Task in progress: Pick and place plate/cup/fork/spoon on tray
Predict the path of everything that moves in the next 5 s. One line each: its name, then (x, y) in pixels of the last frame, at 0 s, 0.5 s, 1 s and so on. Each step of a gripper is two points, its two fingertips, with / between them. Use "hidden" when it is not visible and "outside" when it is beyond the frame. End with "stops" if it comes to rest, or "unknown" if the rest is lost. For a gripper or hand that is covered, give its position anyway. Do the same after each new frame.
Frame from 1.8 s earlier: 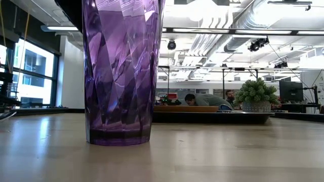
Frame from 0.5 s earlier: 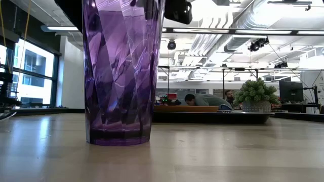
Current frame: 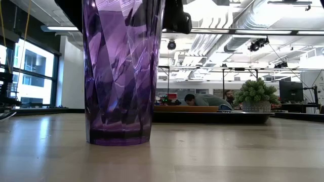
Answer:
purple faceted cup: (121, 65) (123, 59) (123, 49) (140, 47) (153, 49) (161, 57) (157, 56) (156, 57) (154, 58) (151, 58) (152, 60)
robot's left gripper: (87, 36)/(87, 35) (87, 36)/(87, 35) (89, 37)/(89, 36) (95, 43)/(95, 43) (101, 48)/(101, 48) (127, 33)/(130, 30) (133, 18)/(136, 14) (135, 31)/(138, 28) (142, 36)/(145, 33) (143, 36)/(146, 32) (144, 42)/(147, 39)
robot's right gripper: (140, 23)/(145, 34) (143, 33)/(143, 33) (143, 32)/(143, 32) (152, 35)/(152, 35) (161, 38)/(161, 38) (169, 47)/(169, 47) (165, 45)/(165, 45) (161, 42)/(161, 42) (166, 52)/(166, 52) (161, 49)/(161, 49) (162, 49)/(162, 49)

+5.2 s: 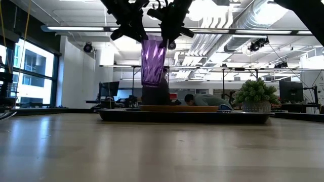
purple faceted cup: (153, 61) (154, 63) (153, 63) (151, 65) (153, 66) (150, 73) (145, 81) (142, 89) stops
robot's left gripper: (143, 43)/(146, 40) (141, 43)/(143, 41) (140, 44)/(142, 42) (138, 47)/(140, 45) (141, 43)/(143, 41) (135, 47)/(137, 45) (130, 42)/(132, 41) stops
robot's right gripper: (162, 48)/(162, 48) (160, 46)/(160, 46) (160, 47)/(160, 47) (159, 51)/(159, 51) (161, 54)/(161, 54) (157, 54)/(157, 54) (152, 71)/(152, 71) (151, 82)/(151, 82) stops

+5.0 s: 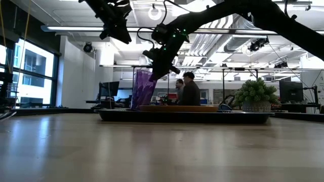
robot's left gripper: (129, 43)/(130, 41) (129, 43)/(130, 41) (129, 43)/(130, 41) (129, 43)/(130, 41) (129, 43)/(130, 41) (129, 43)/(130, 41) (113, 51)/(115, 50) (93, 61)/(96, 60) (68, 66)/(70, 65) (37, 61)/(40, 59) outside
robot's right gripper: (151, 81)/(152, 82) (150, 80)/(151, 81) (145, 77)/(148, 79) (145, 77)/(148, 79) (146, 75)/(149, 77) (152, 71)/(155, 73) (167, 60)/(170, 61) (184, 41)/(186, 43) (191, 26)/(193, 28) (188, 15)/(191, 18) (188, 4)/(191, 7)

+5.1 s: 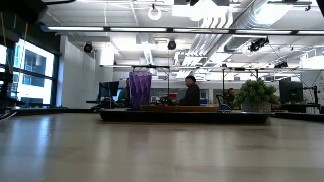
spoon with wooden handle: (4, 117) (4, 117) (4, 117) (4, 117) (4, 117) (5, 117) (6, 118) (7, 119) (8, 119) (10, 121) (12, 122)
robot's right gripper: (188, 2)/(191, 6) outside outside stops

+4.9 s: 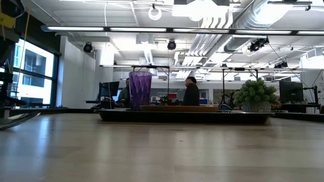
spoon with wooden handle: (12, 122) (12, 122) (15, 116) (19, 112) (34, 91) (58, 67) (80, 53) (96, 49) (109, 50) (117, 52) (124, 54)
robot's left gripper: outside outside outside outside outside (52, 75)/(54, 72) (79, 58)/(80, 54) (97, 56)/(99, 53) (106, 57)/(108, 54) (115, 57)/(117, 54) (122, 60)/(124, 57)
robot's right gripper: outside outside outside outside outside outside (205, 29)/(216, 38) (160, 28)/(168, 37) outside/(188, 1) (227, 8)/(232, 12) (228, 33)/(232, 39)

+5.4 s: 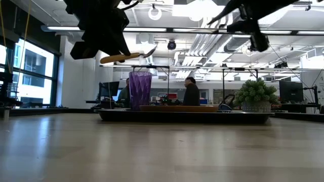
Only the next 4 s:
spoon with wooden handle: (129, 56) (139, 49) (139, 48) (141, 46) (144, 44) (149, 43) (158, 45) (175, 32) (200, 30)
robot's left gripper: (125, 61)/(128, 58) (136, 53)/(138, 50) (137, 52)/(139, 49) (138, 50)/(140, 47) (144, 46)/(146, 43) (144, 46)/(146, 42) (146, 44)/(147, 41) (148, 33)/(149, 30) (149, 36)/(150, 33)
robot's right gripper: (208, 25)/(210, 32) (183, 23)/(189, 37) (153, 29)/(159, 41) (150, 39)/(156, 51) (150, 40)/(156, 52) (151, 44)/(153, 47) (151, 43)/(151, 44) (168, 30)/(168, 30) (200, 35)/(200, 35)

